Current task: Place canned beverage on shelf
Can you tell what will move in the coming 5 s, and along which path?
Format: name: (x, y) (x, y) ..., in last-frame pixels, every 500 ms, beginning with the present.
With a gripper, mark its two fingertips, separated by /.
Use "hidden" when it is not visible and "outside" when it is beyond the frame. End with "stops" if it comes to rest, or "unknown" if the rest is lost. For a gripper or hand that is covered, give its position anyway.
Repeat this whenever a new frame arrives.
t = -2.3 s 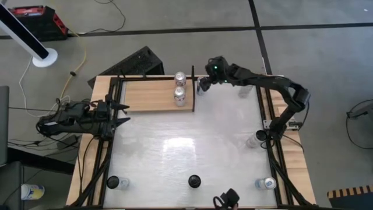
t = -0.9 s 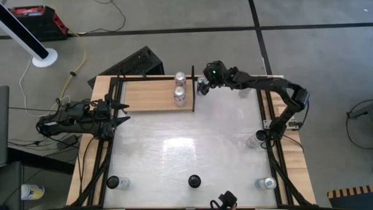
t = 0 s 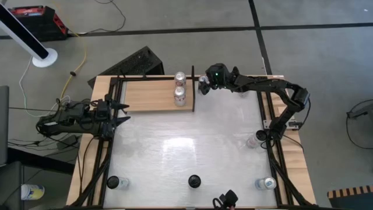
slim silver and blue can: (203, 85) (200, 105) (197, 126) (192, 140) (187, 142) (186, 141) stops
robot's right gripper: (199, 82)/(206, 77) (202, 87)/(207, 82) (205, 119)/(205, 111) (191, 146)/(187, 136) (190, 146)/(186, 136) (190, 145)/(186, 135) (189, 145)/(185, 132) (187, 141)/(188, 128) (180, 134)/(187, 124) (179, 134)/(185, 125) (177, 137)/(183, 128)

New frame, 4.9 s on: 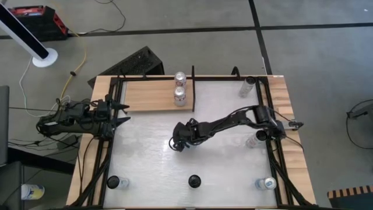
slim silver and blue can: (185, 138) hidden hidden (172, 137) (170, 139) (167, 142) (163, 143) stops
robot's right gripper: (177, 138)/(184, 128) (177, 135)/(181, 128) (160, 134)/(163, 124) (164, 140)/(166, 131) (164, 141)/(166, 130) (164, 142)/(166, 131) (162, 144)/(163, 133) (158, 143)/(157, 131) (160, 146)/(159, 134) stops

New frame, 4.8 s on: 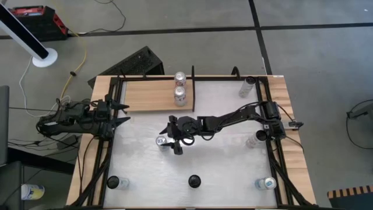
slim silver and blue can: (162, 143) (162, 143) (162, 143) (162, 143) (161, 143) (161, 143) (161, 143) (161, 143) (160, 145) (161, 149) (163, 156)
robot's left gripper: (130, 107)/(131, 117) (130, 107)/(131, 117) (130, 107)/(131, 117) (130, 107)/(131, 117) (134, 109)/(134, 119) (158, 134)/(155, 145) (162, 133)/(159, 144) (165, 137)/(162, 148) (164, 141)/(161, 150) (165, 146)/(160, 154) (167, 154)/(160, 162)
robot's right gripper: (161, 145)/(160, 134) (161, 147)/(159, 136) (161, 146)/(159, 135) (161, 144)/(160, 133) (170, 140)/(168, 127) (205, 137)/(207, 123) (209, 145)/(210, 132) (208, 144)/(210, 130) (207, 144)/(208, 131) (193, 155)/(190, 141) (180, 157)/(173, 145)

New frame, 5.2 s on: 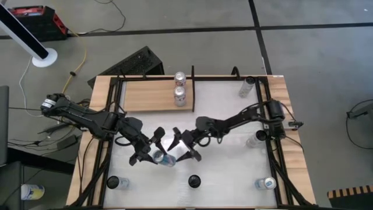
slim silver and blue can: (164, 159) (165, 156) (164, 152) (163, 144) (159, 134) (158, 128) (158, 129) (158, 127) (156, 125) (153, 118) (153, 101)
robot's left gripper: (166, 155)/(159, 163) (167, 152)/(161, 160) (168, 149)/(162, 158) (163, 129)/(159, 147) (147, 113)/(149, 131) (150, 115)/(151, 133) (157, 114)/(160, 132) (158, 115)/(161, 130) (159, 120)/(160, 130) (156, 112)/(158, 122) (152, 91)/(154, 100)
robot's right gripper: (175, 161)/(167, 150) (167, 166)/(159, 156) (166, 164)/(161, 156) (162, 154)/(158, 145) (154, 140)/(153, 130) (153, 135)/(152, 125) (154, 135)/(153, 125) (154, 133)/(153, 123) (154, 133)/(153, 122) (161, 128)/(160, 117) (191, 120)/(192, 110)

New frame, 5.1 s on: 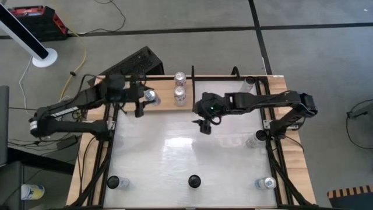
slim silver and blue can: (153, 97) (158, 89) (163, 80) stops
robot's left gripper: (154, 89)/(156, 98) (162, 76)/(162, 85) (167, 74)/(165, 81) (168, 74)/(166, 81) (168, 74)/(166, 81) (168, 75)/(166, 82) (168, 74)/(166, 81) (168, 75)/(166, 81) (168, 75)/(166, 82) (168, 71)/(166, 83) (169, 66)/(167, 78)
robot's right gripper: (192, 121)/(194, 110) (201, 119)/(202, 108) (210, 107)/(210, 96) (219, 96)/(221, 85) (244, 87)/(248, 77) (260, 88)/(265, 79) stops

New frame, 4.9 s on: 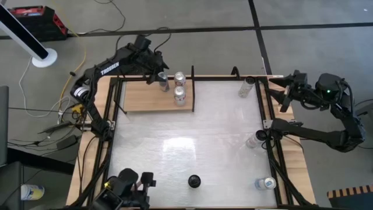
robot's left gripper: (169, 68)/(167, 80) (164, 63)/(162, 76) (164, 87)/(160, 102) (160, 103)/(157, 118) (153, 120)/(148, 135) (149, 123)/(143, 139) (150, 117)/(146, 134) stops
robot's right gripper: (262, 89)/(266, 80) (251, 83)/(255, 74) (223, 99)/(226, 91) (225, 110)/(226, 101) (231, 130)/(234, 122) (257, 166)/(267, 160) (267, 179)/(277, 171) (264, 186)/(276, 176) (267, 191)/(279, 180) (266, 189)/(277, 178) (264, 185)/(270, 177)

